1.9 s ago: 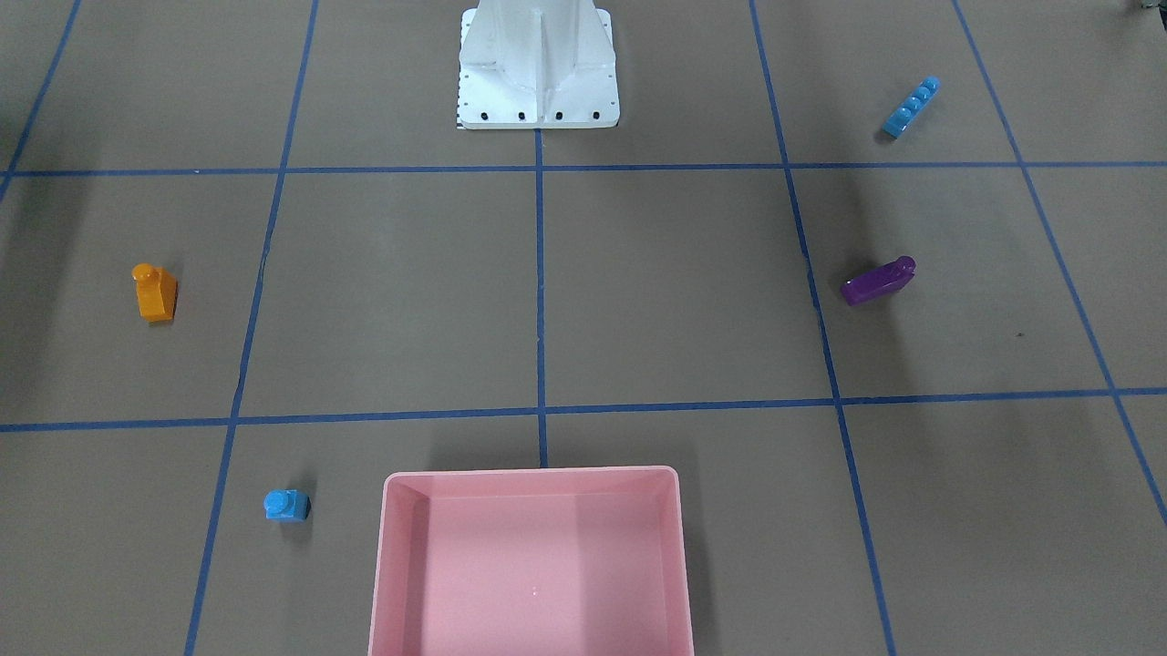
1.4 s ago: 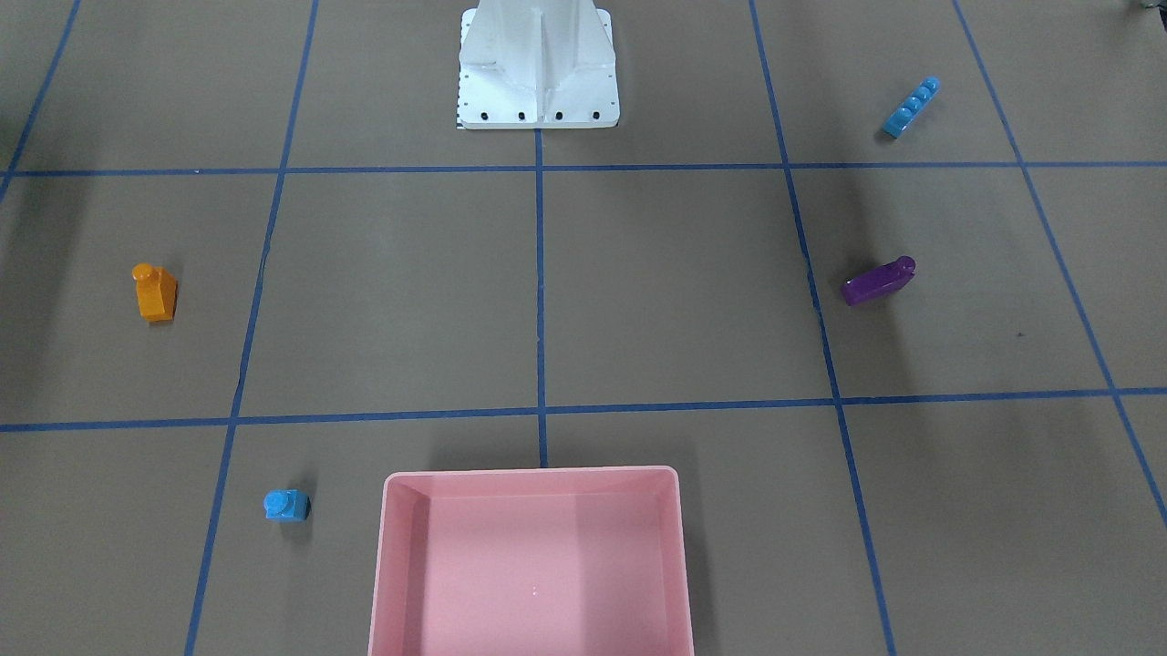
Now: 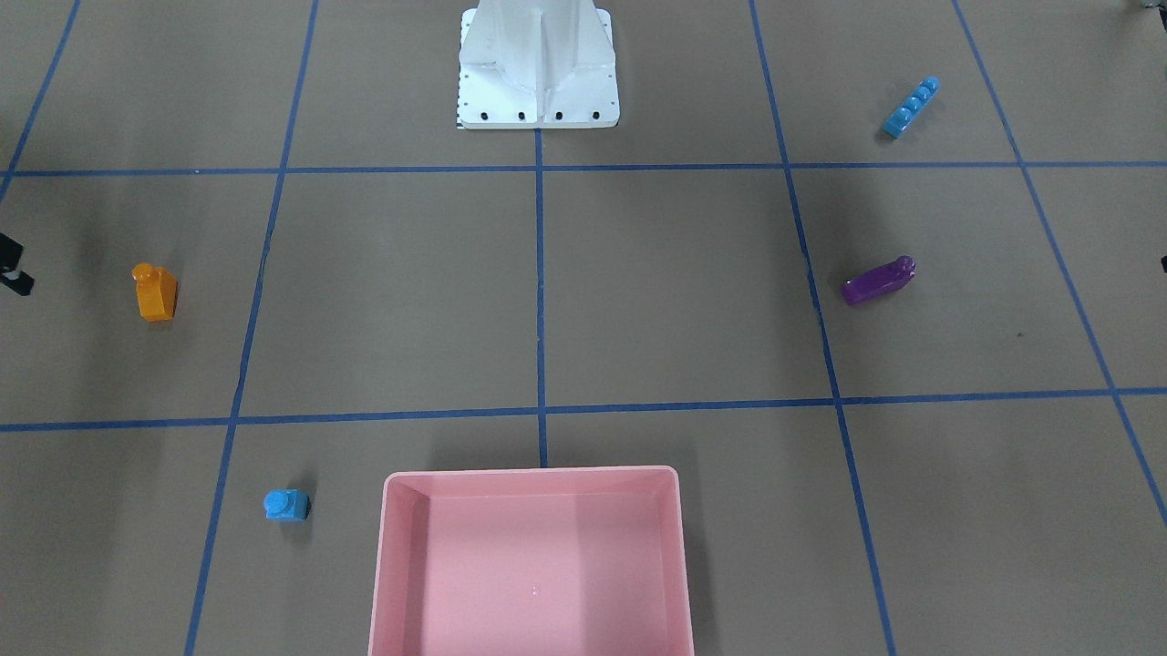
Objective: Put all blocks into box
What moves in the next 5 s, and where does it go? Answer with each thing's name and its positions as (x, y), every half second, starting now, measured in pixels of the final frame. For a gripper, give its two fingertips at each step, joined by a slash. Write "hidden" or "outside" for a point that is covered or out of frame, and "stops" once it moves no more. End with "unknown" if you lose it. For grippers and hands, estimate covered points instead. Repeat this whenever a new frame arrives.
orange block: (155, 293) (155, 293) (155, 293) (143, 292) (113, 289) (86, 287) (74, 293) (67, 300) (67, 307) (113, 341) (228, 417)
robot's left gripper: outside outside/(1146, 278) outside/(1131, 282) outside/(1127, 284) (1118, 320)/(1048, 296) (1004, 316)/(942, 278) (926, 303)/(878, 259) (915, 298)/(871, 255) (919, 300)/(875, 258) (908, 298)/(875, 266) (883, 273)/(865, 258)
robot's right gripper: (24, 291)/outside (148, 283)/(77, 294) (180, 281)/(114, 290) (177, 288)/(126, 294) (143, 290)/(118, 292) (111, 279)/(83, 282) (106, 283)/(77, 289) (90, 290)/(59, 295) (88, 290)/(55, 296) (106, 309)/(71, 315) (194, 361)/(158, 367)

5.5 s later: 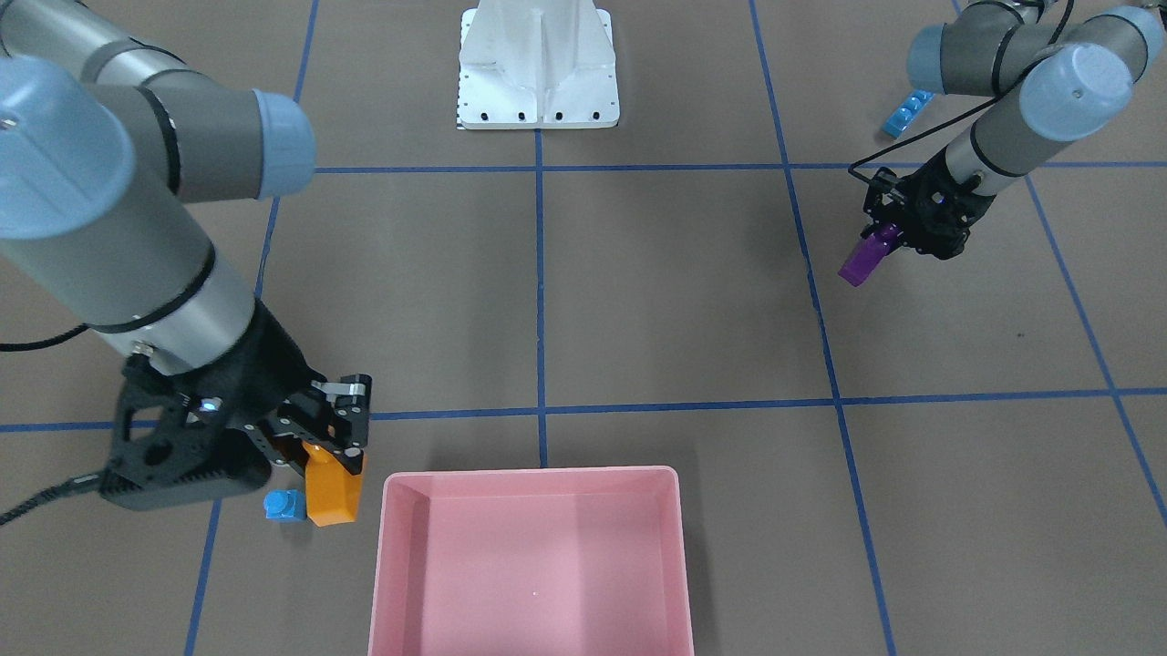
orange block: (332, 485) (400, 548) (450, 565) (490, 572) stops
purple block: (870, 255) (878, 265) (838, 290) (785, 328) (692, 436) (599, 544) (589, 585) (592, 600) stops
small blue block: (284, 505) (284, 505) (284, 505) (284, 505) (284, 505) (284, 505) (284, 505) (284, 505) (280, 505) (263, 506) (246, 506)
robot's left gripper: (884, 251)/(866, 236) (892, 260)/(872, 244) (869, 281)/(843, 267) (795, 311)/(766, 300) (681, 419)/(652, 415) (598, 524)/(566, 525) (589, 562)/(558, 565) (611, 575)/(581, 580) (631, 566)/(554, 578) (614, 561)/(529, 570) (587, 490)/(498, 493)
robot's right gripper: (356, 466)/(320, 472) (424, 536)/(391, 542) (459, 569)/(422, 578) (474, 545)/(382, 562) (363, 491)/(273, 515) (302, 483)/(218, 512) (278, 500)/(199, 527) (301, 505)/(224, 530) (321, 503)/(249, 525) (311, 520)/(275, 530) (277, 519)/(247, 528)

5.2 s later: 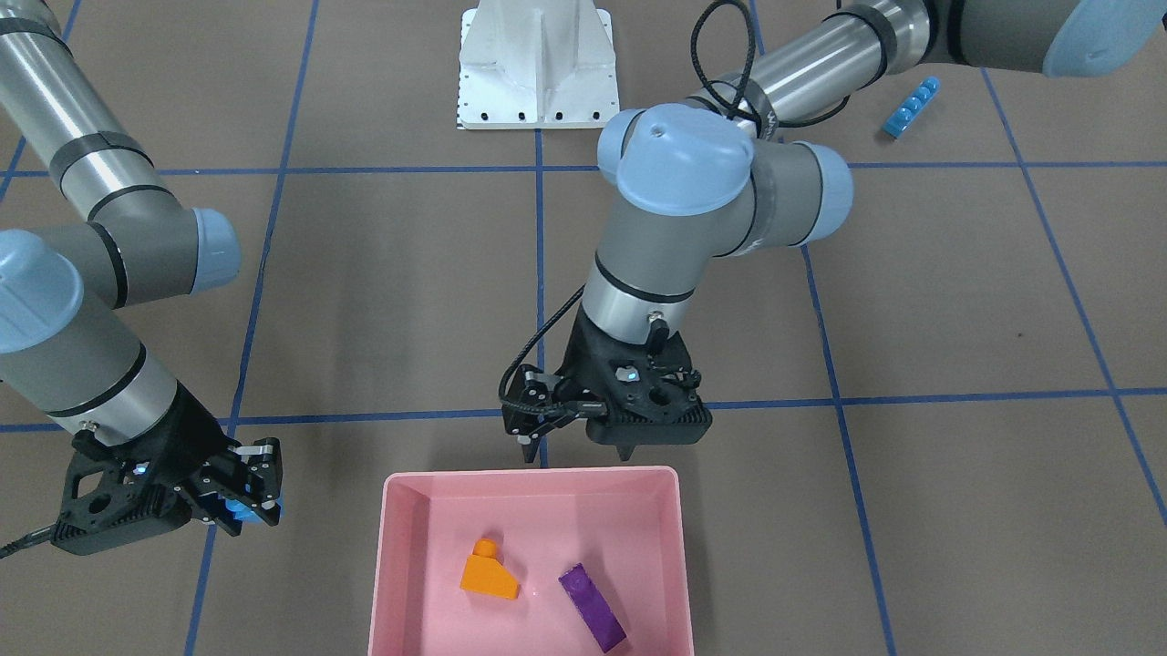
small blue block: (241, 507) (327, 529) (414, 551) (440, 554) (441, 548) stops
robot's left gripper: (620, 457)/(533, 457) (760, 354)/(677, 343) (877, 279)/(804, 258) (966, 221)/(901, 195) (1024, 157)/(965, 132) (1033, 129)/(975, 108) (983, 121)/(931, 98) (960, 117)/(910, 95) (950, 117)/(902, 95) (929, 114)/(884, 92) (921, 115)/(882, 96)
robot's right gripper: (277, 520)/(246, 529) (369, 537)/(335, 543) (445, 569)/(411, 574) (479, 578)/(433, 584) (516, 534)/(426, 541) (518, 492)/(428, 499) (472, 459)/(386, 468) (379, 385)/(295, 395) (257, 298)/(172, 312) (145, 278)/(56, 294) (81, 266)/outside

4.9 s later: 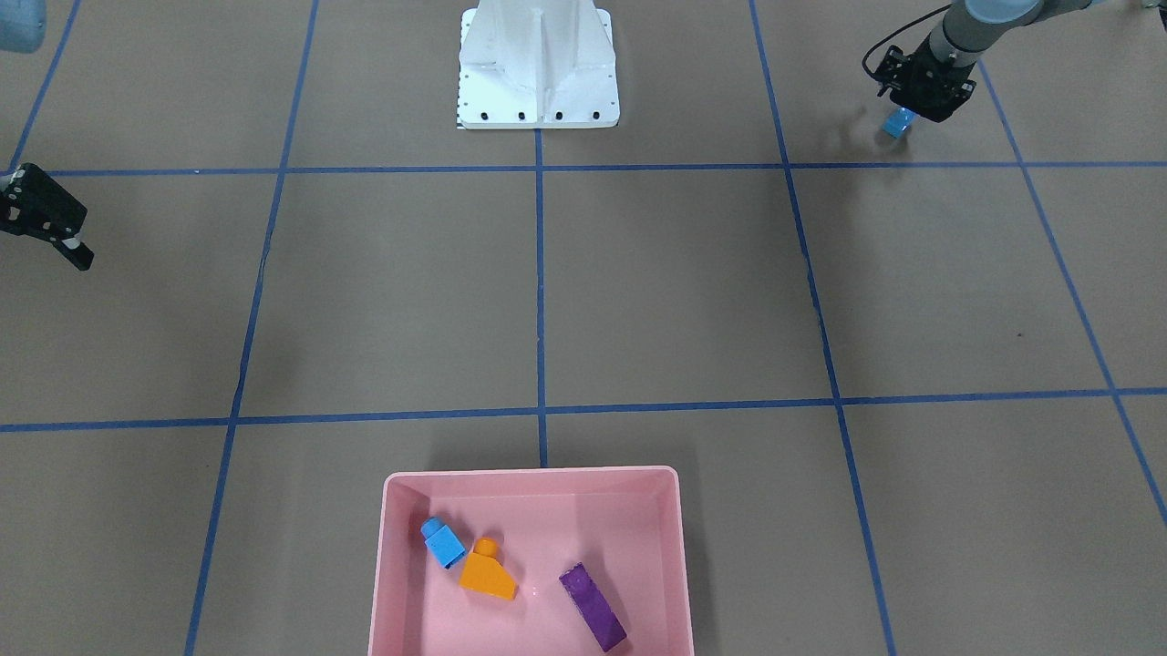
long blue block: (912, 106) (908, 100) (904, 94) (894, 93) (846, 122) (797, 150) (767, 172) (744, 187) (732, 194) (729, 196) (723, 199)
robot's left gripper: (921, 115)/(881, 96) (926, 115)/(886, 97) (919, 113)/(894, 102) (908, 85)/(890, 78) (867, 78)/(850, 70) (806, 150)/(787, 141) (772, 182)/(751, 172) (751, 192)/(730, 183) (741, 201)/(720, 191) stops
robot's right gripper: (89, 268)/outside (76, 265)/outside (68, 264)/outside (23, 248)/outside outside outside outside outside outside outside (2, 112)/outside

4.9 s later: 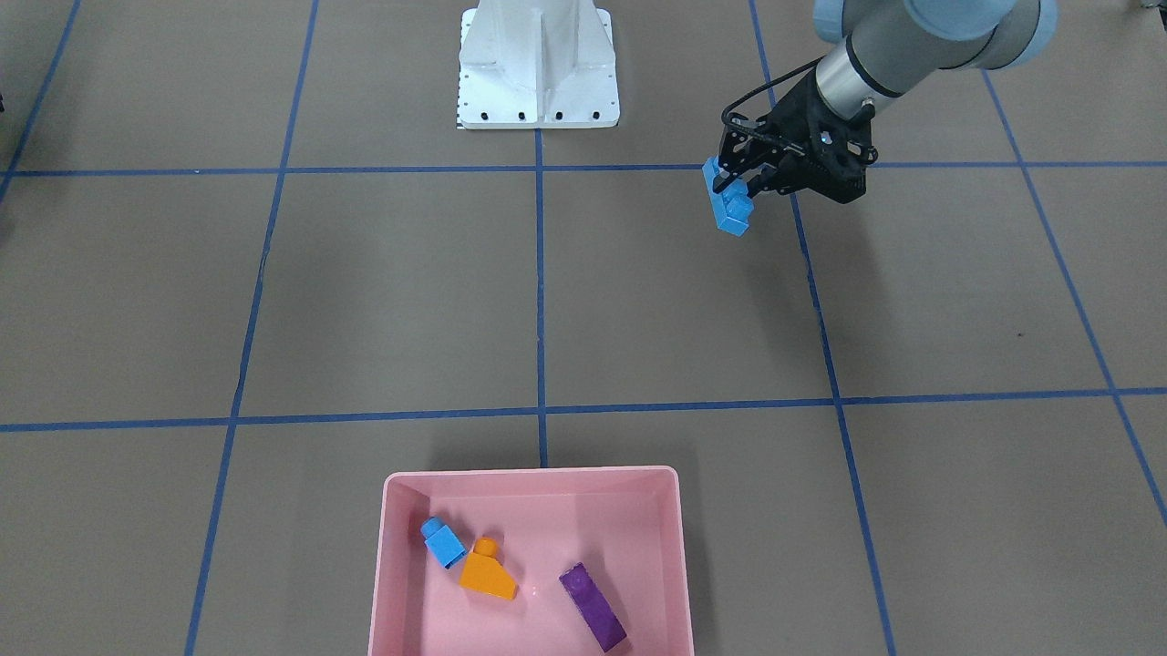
long blue block: (728, 197) (710, 206) (693, 214) (636, 241) (572, 291) (529, 382) (521, 457) (544, 530) (537, 530) (529, 530) (525, 530)
robot's left gripper: (737, 201)/(716, 191) (737, 200)/(716, 191) (717, 211)/(696, 202) (636, 242)/(612, 233) (578, 286)/(552, 279) (540, 379)/(513, 378) (532, 452)/(509, 460) (558, 525)/(542, 541) (581, 528)/(552, 557) (642, 537)/(597, 590) (751, 556)/(705, 622)
robot's right gripper: (4, 111)/outside outside outside outside outside outside outside outside outside outside outside

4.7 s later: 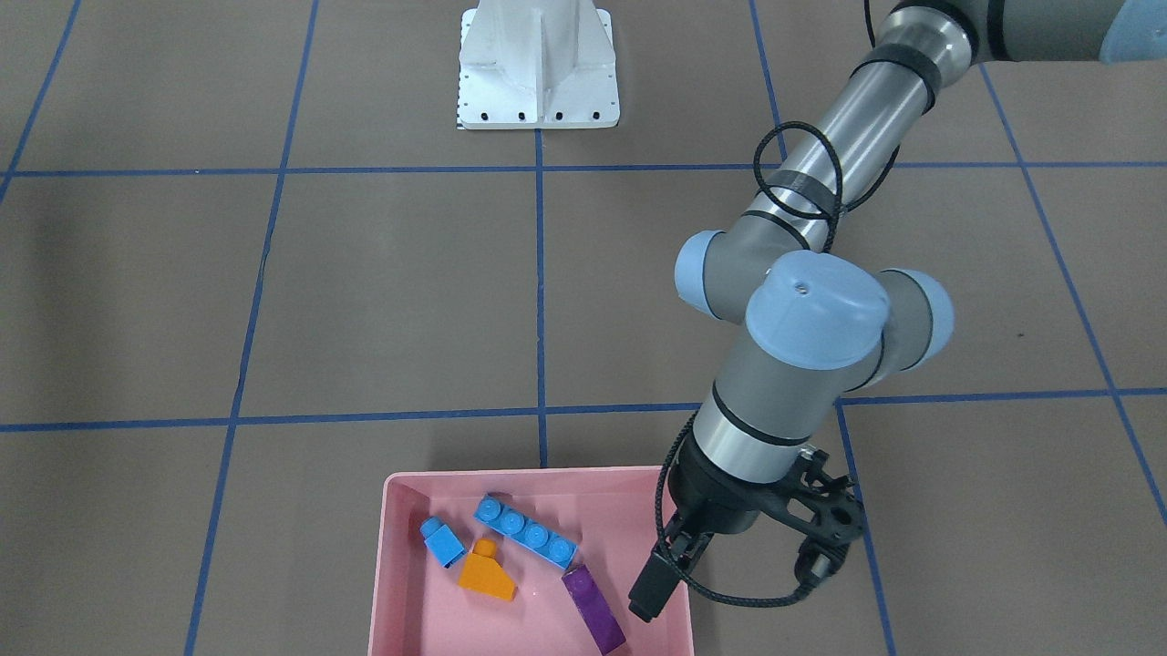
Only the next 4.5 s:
green block: hidden hidden hidden (381, 523) (450, 550) (491, 560) (520, 564) stops
robot's left gripper: (686, 549)/(643, 611) (834, 549)/(780, 607) (966, 536)/(887, 567) (1058, 508)/(968, 515) (1086, 472)/(996, 469) (1094, 431)/(1004, 420) (1117, 405)/(1026, 388) outside/(1102, 343) outside/(1160, 308) outside
robot's right gripper: outside outside (183, 381)/(141, 387) (405, 523)/(369, 526) (478, 552)/(445, 554) (511, 559)/(440, 557) (466, 521)/(370, 512) (220, 450)/(112, 454) outside outside

